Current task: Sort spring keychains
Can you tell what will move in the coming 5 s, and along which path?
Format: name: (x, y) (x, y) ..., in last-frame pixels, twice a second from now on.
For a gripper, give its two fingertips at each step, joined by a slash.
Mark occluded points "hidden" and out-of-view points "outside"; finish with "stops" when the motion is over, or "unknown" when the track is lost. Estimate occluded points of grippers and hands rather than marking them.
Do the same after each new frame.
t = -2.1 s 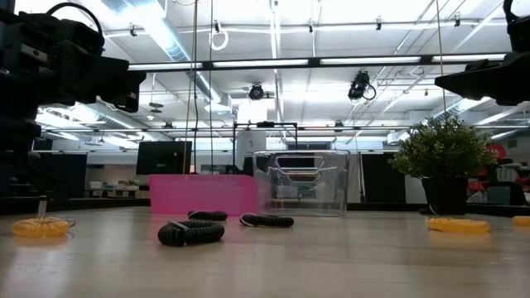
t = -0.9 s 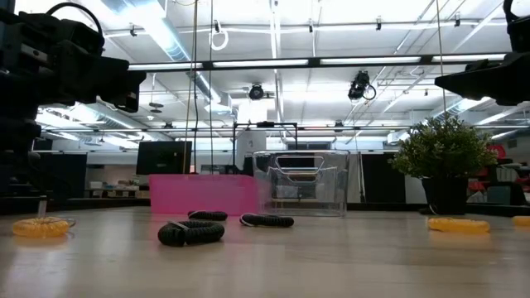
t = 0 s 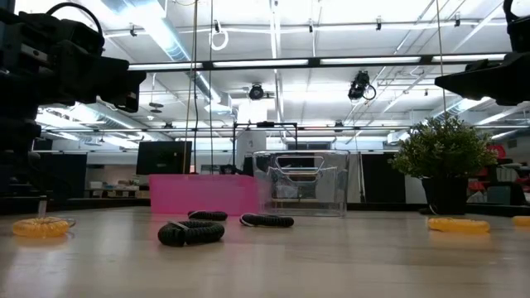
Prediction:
robot's right gripper: (448, 82)/(435, 83) (447, 64)/(435, 67) outside outside outside outside outside outside (486, 50)/(460, 63) (402, 77)/(383, 91) (451, 148)/(429, 148)

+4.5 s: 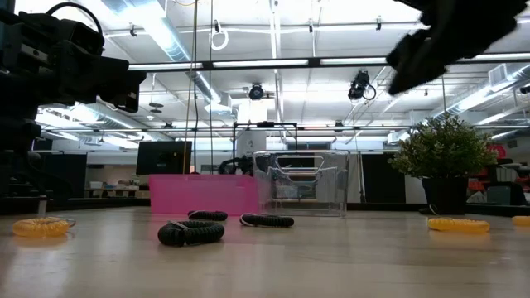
orange spring keychain: (458, 225) (458, 225) (458, 225) (455, 223) (452, 222) (424, 198) (377, 158) (345, 134) (335, 131) (325, 129) (323, 206)
robot's right gripper: (402, 77)/(383, 91) (451, 148)/(429, 148) (440, 152)/(421, 151) (452, 207)/(432, 204) (466, 232)/(447, 225) (460, 233)/(447, 227) (419, 206)/(419, 206) (334, 98)/(334, 98) (328, 124)/(328, 125) (323, 126)/(325, 127) (319, 125)/(328, 128)

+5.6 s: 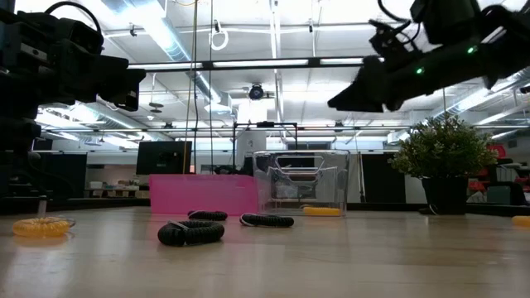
orange spring keychain: (527, 221) (527, 221) (527, 221) (527, 221) (527, 221) (527, 221) (526, 222) (526, 223) (504, 207) (395, 132) (332, 93)
robot's right gripper: (329, 102)/(337, 105) (414, 110)/(414, 122) (527, 177)/(528, 184) (526, 181)/(528, 186) (528, 200)/(528, 200) (526, 226)/(522, 223) (525, 228)/(521, 225) (523, 227)/(523, 227) (501, 208)/(500, 208) (362, 107)/(362, 108) (320, 80)/(321, 81)

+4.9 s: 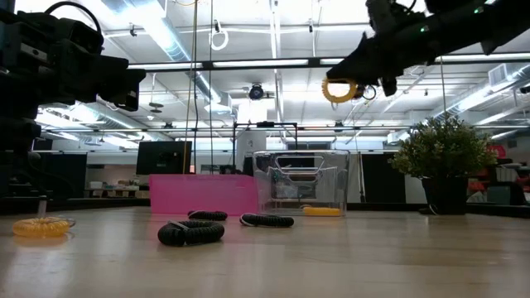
orange spring keychain: (340, 89) (322, 121) (320, 177) (320, 204) stops
robot's right gripper: (326, 76)/(327, 77) (308, 113)/(310, 113) (310, 144)/(315, 146) (305, 130)/(315, 133) (338, 44)/(341, 51) (453, 41)/(431, 53) outside outside outside outside (390, 119)/(390, 119)

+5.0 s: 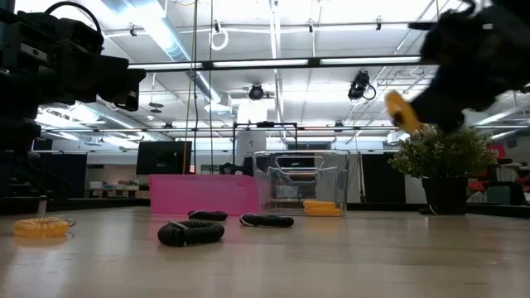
orange spring keychain: (402, 113) (356, 121) (327, 125) (324, 123) (322, 124) (317, 146) (312, 174) (306, 202) stops
robot's right gripper: (390, 119)/(390, 119) (336, 112)/(336, 112) (327, 129)/(327, 129) (323, 125)/(323, 125) (323, 122)/(324, 123) (322, 124)/(328, 132) (314, 146)/(322, 151) (330, 136)/(339, 143) (387, 162)/(402, 165) (408, 181)/(420, 180) (420, 202)/(430, 198)

